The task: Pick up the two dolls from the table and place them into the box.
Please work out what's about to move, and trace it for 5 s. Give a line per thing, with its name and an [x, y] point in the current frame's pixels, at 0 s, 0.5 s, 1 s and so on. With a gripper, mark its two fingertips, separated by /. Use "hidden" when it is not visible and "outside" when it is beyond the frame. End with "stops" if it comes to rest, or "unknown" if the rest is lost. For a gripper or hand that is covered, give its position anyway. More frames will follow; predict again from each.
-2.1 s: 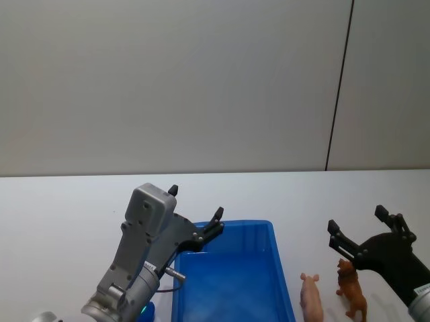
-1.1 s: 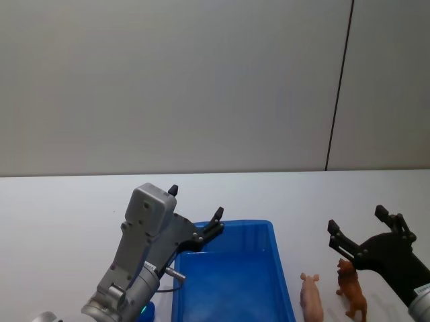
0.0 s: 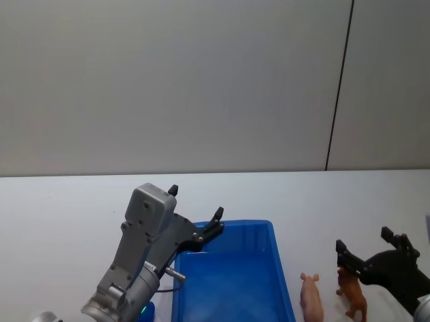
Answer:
brown toy lion: [352, 291] [352, 291] [351, 290] [348, 284] [338, 276] [308, 258] [278, 263] [251, 301] stops
robot's right gripper: [338, 245]/[381, 232] [337, 273]/[379, 260] [336, 299]/[375, 287] [341, 302]/[364, 295] [340, 288]/[352, 284] [313, 267]/[325, 261] [264, 261]/[275, 253] [243, 264]/[270, 245] [265, 259]/[303, 238] [296, 273]/[337, 255] [307, 299]/[349, 280]

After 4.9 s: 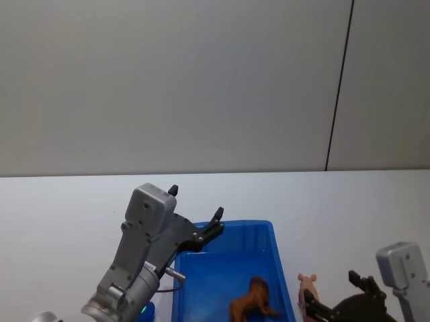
pink toy pig: [310, 301] [310, 301] [310, 301] [310, 301] [311, 299] [308, 289] [305, 277] [283, 278] [249, 287] [218, 288] [200, 288]
robot's right gripper: [306, 294]/[348, 276] [305, 313]/[347, 294] outside/[342, 304] [296, 320]/[336, 299] [298, 314]/[335, 295] [308, 310]/[328, 300] [302, 297]/[317, 291] [284, 261]/[300, 253] [254, 250]/[277, 238] [241, 259]/[279, 238] [275, 258]/[316, 239]

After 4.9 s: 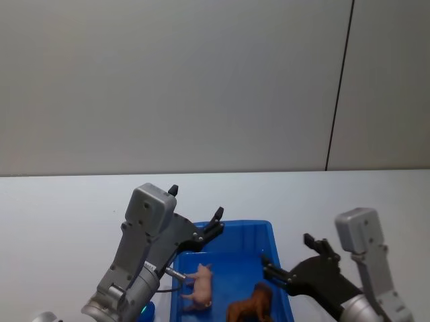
blue toy figure: [140, 309] [140, 309] [140, 309] [140, 309] [140, 309] [140, 309] [141, 307] [141, 297] [142, 288] [161, 276] [192, 262]
robot's left gripper: [174, 189]/[217, 210] [174, 189]/[217, 210] [156, 196]/[199, 215] [126, 220]/[168, 237] [109, 249]/[149, 266] [107, 270]/[146, 288] [115, 285]/[147, 301] [132, 292]/[147, 300] [136, 282]/[145, 288] [148, 247]/[154, 252] [185, 224]/[197, 233]
robot's right gripper: [265, 258]/[305, 239] [308, 260]/[351, 245] [323, 261]/[367, 248] [327, 262]/[372, 248] stops

